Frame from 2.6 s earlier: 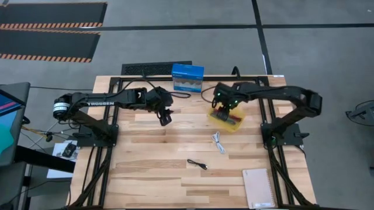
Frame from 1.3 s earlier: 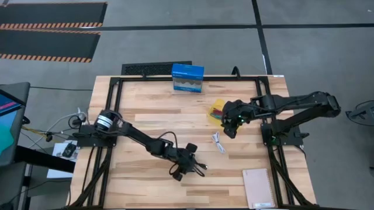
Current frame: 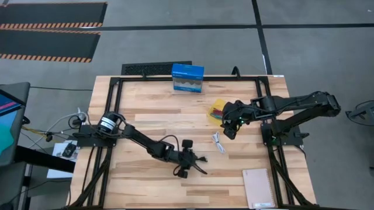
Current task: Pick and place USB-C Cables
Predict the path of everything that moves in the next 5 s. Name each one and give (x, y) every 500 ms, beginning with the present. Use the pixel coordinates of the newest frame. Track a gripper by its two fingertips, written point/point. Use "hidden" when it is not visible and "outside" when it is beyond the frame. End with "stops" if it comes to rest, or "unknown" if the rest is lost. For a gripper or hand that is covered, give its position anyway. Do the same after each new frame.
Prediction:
black USB-C cable: (198, 164) (197, 157) (183, 139) (163, 119) (167, 110) (181, 108) (192, 111) (204, 114) (204, 113) (205, 111) (207, 109)
robot's left gripper: (197, 156)/(196, 161) (194, 154)/(194, 154) (180, 132)/(180, 132) (163, 117)/(163, 117) (167, 109)/(167, 109) (185, 110)/(185, 110) (198, 114)/(198, 114) (204, 115)/(204, 115) (204, 115)/(204, 115) (204, 114)/(204, 114) (204, 117)/(204, 120)
robot's right gripper: (221, 127)/(224, 119) (221, 127)/(224, 119) (221, 127)/(224, 119) (211, 127)/(214, 119) (205, 115)/(208, 108) (205, 114)/(207, 107) (204, 115)/(206, 107) (204, 114)/(206, 105) (204, 113)/(206, 106) (205, 111)/(205, 110) (206, 109)/(206, 109)

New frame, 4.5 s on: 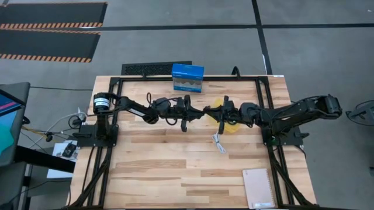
black USB-C cable: (205, 111) (207, 109) (219, 101) hidden hidden hidden hidden (225, 124) stops
robot's left gripper: (204, 114)/(204, 114) (204, 117)/(204, 120) (199, 118)/(199, 123) (195, 124)/(194, 129) (184, 120)/(182, 127) (176, 119)/(175, 126) (176, 118)/(175, 125) (175, 118)/(175, 125) (175, 119)/(175, 126) (186, 123)/(185, 130) (204, 140)/(203, 147)
robot's right gripper: (205, 111)/(205, 110) (206, 109)/(206, 109) (219, 101)/(219, 101) (233, 112)/(233, 112) (228, 115)/(228, 115) (223, 121)/(224, 121) (223, 123)/(223, 123) (221, 124)/(222, 123) (220, 125)/(223, 120) (223, 119)/(227, 114) (227, 120)/(230, 114)

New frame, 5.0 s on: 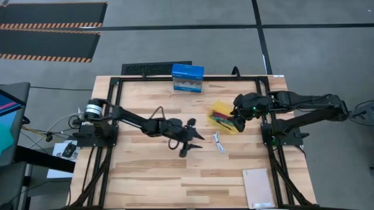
white USB-C cable: (218, 142) (218, 142) (218, 142) (215, 141) (208, 138) (184, 127) (171, 118) (175, 114) (181, 114) (185, 114) (185, 114)
robot's left gripper: (204, 140)/(203, 147) (219, 140)/(216, 151) (220, 139)/(216, 148) (208, 142)/(207, 147) (199, 146)/(199, 146) (173, 134)/(173, 134) (164, 118)/(164, 118) (175, 119)/(175, 119) (182, 119)/(182, 119) (186, 120)/(186, 120) (186, 119)/(186, 119)
robot's right gripper: (227, 120)/(230, 114) (227, 125)/(229, 119) (228, 127)/(230, 121) (228, 127)/(230, 121) (228, 127)/(230, 121) (228, 128)/(230, 122) (217, 112)/(218, 107) (207, 119)/(209, 111) (194, 120)/(197, 110) (182, 120)/(184, 111) (181, 116)/(182, 112)

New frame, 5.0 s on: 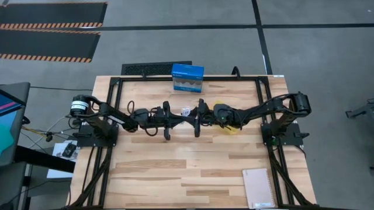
white USB-C cable: (185, 114) (186, 111) (198, 106) (216, 100) hidden (227, 115) stops
robot's left gripper: (186, 119)/(186, 119) (185, 117)/(186, 119) (185, 115)/(185, 123) (184, 117)/(185, 125) (184, 118)/(185, 125) (184, 119)/(184, 126) (184, 119)/(184, 126) (184, 119)/(184, 126) (184, 119)/(184, 126) (176, 113)/(175, 120) (156, 108)/(155, 116)
robot's right gripper: (181, 116)/(182, 112) (181, 114)/(181, 113) (192, 104)/(192, 103) (221, 103)/(221, 103) (225, 113)/(225, 112) (224, 115)/(225, 114) (224, 117)/(224, 117) (223, 119)/(224, 116) (221, 119)/(224, 112) (228, 105)/(231, 99) (250, 100)/(252, 93)

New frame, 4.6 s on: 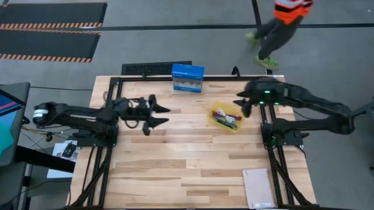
robot's left gripper: (171, 111)/(170, 119) (154, 108)/(154, 116) (155, 114)/(154, 122) (152, 120)/(151, 127) (152, 121)/(152, 127) (152, 122)/(152, 129) (150, 122)/(150, 128) (146, 116)/(146, 123) (145, 110)/(146, 116) stops
robot's right gripper: (232, 102)/(236, 96) (252, 102)/(254, 95) (241, 115)/(241, 108) (237, 121)/(236, 114) (234, 124)/(233, 117) stops

